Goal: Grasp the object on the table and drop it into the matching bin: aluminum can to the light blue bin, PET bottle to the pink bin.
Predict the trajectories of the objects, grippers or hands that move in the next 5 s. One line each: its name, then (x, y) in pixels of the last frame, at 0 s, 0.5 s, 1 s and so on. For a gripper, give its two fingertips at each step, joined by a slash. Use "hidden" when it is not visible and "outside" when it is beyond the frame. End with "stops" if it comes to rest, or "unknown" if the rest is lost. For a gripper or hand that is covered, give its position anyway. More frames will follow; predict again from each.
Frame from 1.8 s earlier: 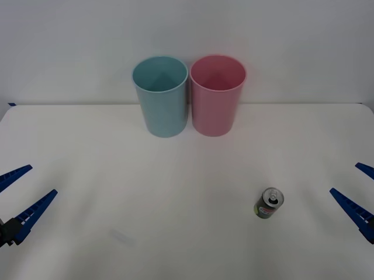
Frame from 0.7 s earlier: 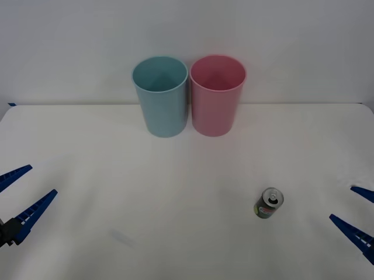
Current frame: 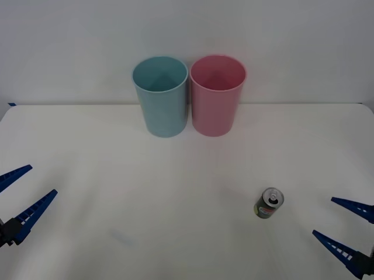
black aluminum can: (269, 203) (269, 203) (269, 203) (269, 203) (269, 203) (269, 202) (270, 201) (274, 199) (282, 192) (284, 174) (278, 146)
robot's right gripper: (318, 232)/(335, 202) (305, 232)/(322, 202) (283, 222)/(301, 195) (264, 213)/(285, 188) (254, 210)/(275, 186) (254, 204)/(269, 189) (261, 197)/(262, 195) (262, 195)/(264, 193) (270, 188)/(272, 186) (278, 173)/(279, 171) (281, 147)/(282, 146)

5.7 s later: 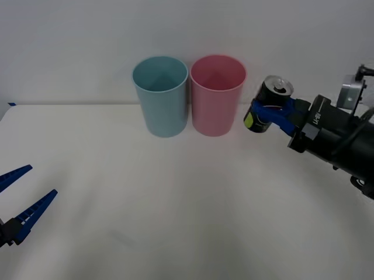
black aluminum can: (268, 104) (228, 72) (198, 53) (175, 45) (167, 47) (164, 67) hidden hidden hidden hidden hidden
robot's right gripper: (256, 98)/(257, 97) (215, 68)/(216, 66) (187, 48)/(188, 46) (166, 40)/(168, 39) (155, 43)/(158, 42) (148, 45)/(163, 39) (138, 51)/(170, 36) (143, 64)/(173, 46) (200, 116)/(224, 92) (245, 150)/(266, 124) (287, 182)/(308, 152)

